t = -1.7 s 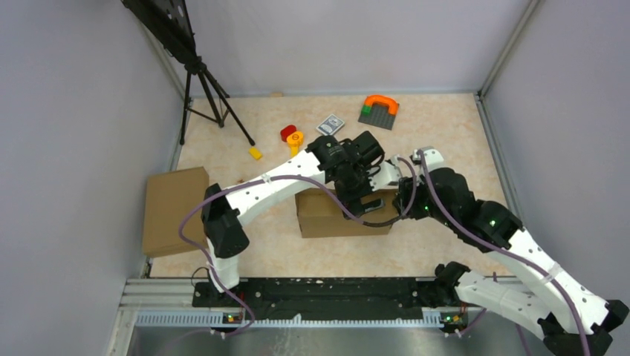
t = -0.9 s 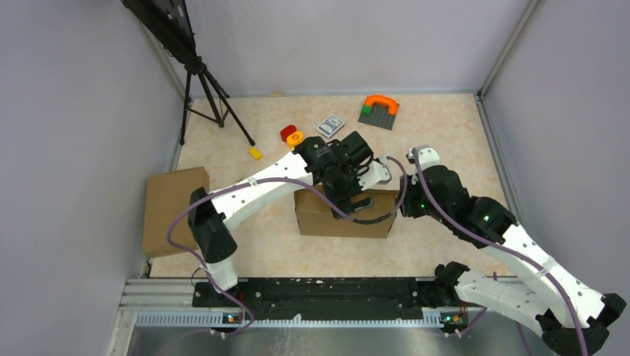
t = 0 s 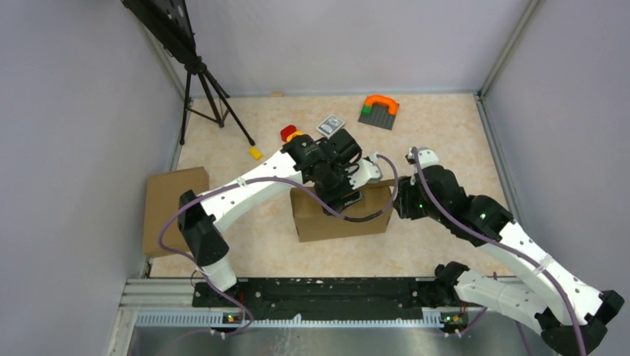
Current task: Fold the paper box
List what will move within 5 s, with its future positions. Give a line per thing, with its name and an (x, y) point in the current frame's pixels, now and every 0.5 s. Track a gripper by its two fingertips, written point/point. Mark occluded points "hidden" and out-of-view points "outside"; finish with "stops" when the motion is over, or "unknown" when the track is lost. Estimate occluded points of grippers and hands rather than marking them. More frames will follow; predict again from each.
brown cardboard box: (342, 210) (337, 210) (329, 210) (329, 210) (331, 210) (332, 210) (333, 211) stops
robot's left gripper: (330, 197)/(337, 215) (326, 198)/(333, 216) (318, 199)/(325, 216) (318, 199)/(325, 217) (319, 200)/(325, 217) (318, 200)/(325, 218) (321, 201)/(328, 218) stops
robot's right gripper: (395, 202)/(404, 200) (394, 189)/(411, 181) (385, 188)/(402, 174) (381, 184)/(386, 180) (380, 188)/(380, 188) (379, 188)/(379, 188) (381, 190)/(381, 190) (382, 192)/(382, 192) (382, 192)/(383, 192) (384, 197)/(387, 196) (386, 188)/(391, 187)

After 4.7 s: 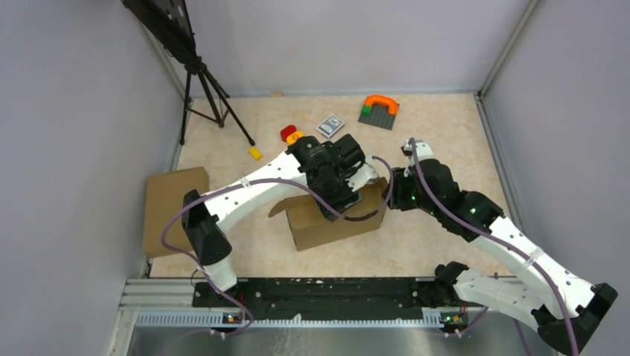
robot's left gripper: (323, 203)/(332, 219) (323, 203)/(332, 219) (323, 203)/(332, 219) (327, 196)/(332, 217) (333, 178)/(337, 209) (304, 157)/(320, 187) (251, 170)/(279, 179) (250, 168)/(277, 175) (255, 169)/(281, 176) stops
robot's right gripper: (384, 193)/(393, 191) (387, 186)/(388, 186) (384, 195)/(388, 194) (385, 204)/(410, 194) (386, 207)/(410, 194) (375, 203)/(397, 181) (359, 199)/(377, 175) (356, 207)/(371, 182) (357, 220)/(368, 193) (359, 220)/(368, 194) (366, 223)/(370, 195)

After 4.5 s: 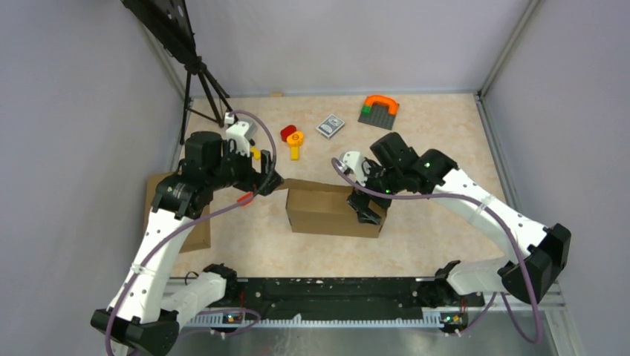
robot's left gripper: (257, 171)/(282, 179) (257, 169)/(282, 177) (256, 169)/(282, 177) (255, 172)/(281, 179) (251, 180)/(275, 191) (265, 182)/(278, 189) (271, 184)/(280, 189) (282, 187)/(282, 188) (284, 190)/(285, 190) (285, 194)/(285, 194) (285, 195)/(285, 195)

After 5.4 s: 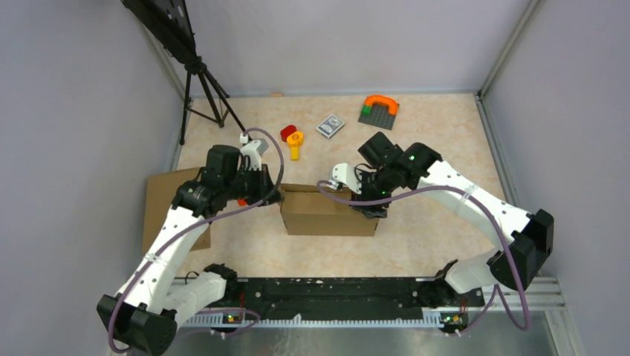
robot's left gripper: (282, 197)/(282, 197) (282, 201)/(282, 201) (275, 204)/(283, 205) (275, 185)/(282, 186) (280, 186)/(280, 186) (280, 194)/(280, 194) (281, 202)/(285, 203) (257, 180)/(284, 176) (264, 175)/(287, 160) (272, 184)/(287, 171) (275, 195)/(288, 184)

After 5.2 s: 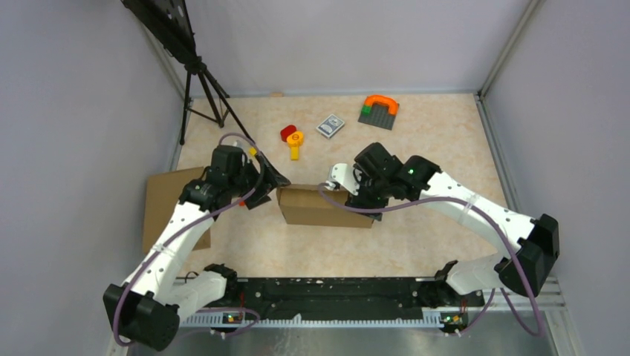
robot's left gripper: (271, 196)/(289, 182) (269, 180)/(292, 168) (267, 171)/(291, 162) (266, 176)/(290, 167) (272, 177)/(287, 170) (276, 183)/(287, 177) (281, 183)/(290, 178) (285, 182)/(290, 179) (285, 189)/(290, 186) (277, 189)/(293, 182) (273, 183)/(285, 176)
robot's right gripper: (365, 213)/(370, 189) (361, 212)/(368, 184) (364, 204)/(374, 174) (366, 193)/(386, 166) (390, 167)/(412, 171) (371, 182)/(382, 192) (376, 181)/(384, 190) (377, 187)/(382, 193) (378, 193)/(383, 197) (378, 191)/(391, 200) (382, 186)/(394, 195)

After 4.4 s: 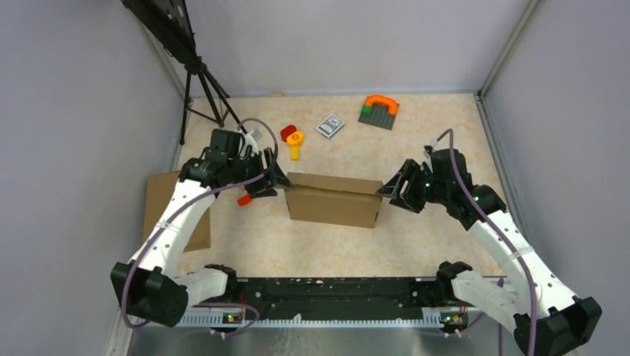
brown cardboard box: (334, 200) (334, 200) (334, 200) (334, 200) (334, 199) (333, 199) (332, 199) (332, 199) (334, 208) (337, 219) (340, 222)
robot's left gripper: (278, 192)/(292, 185) (274, 183)/(287, 176) (280, 190)/(288, 185) (285, 193)/(289, 190) (284, 192)/(288, 189) (281, 191)/(285, 189) (281, 190)/(284, 188) (277, 187)/(283, 184) (282, 197)/(285, 196) (282, 244)/(286, 243) (287, 239)/(300, 233)
robot's right gripper: (379, 191)/(390, 200) (381, 186)/(394, 195) (381, 194)/(390, 200) (381, 197)/(386, 201) (382, 194)/(389, 199) (383, 191)/(392, 196) (384, 191)/(395, 196) (378, 187)/(390, 193) (376, 199)/(385, 203) (382, 238)/(393, 242) (377, 234)/(393, 240)

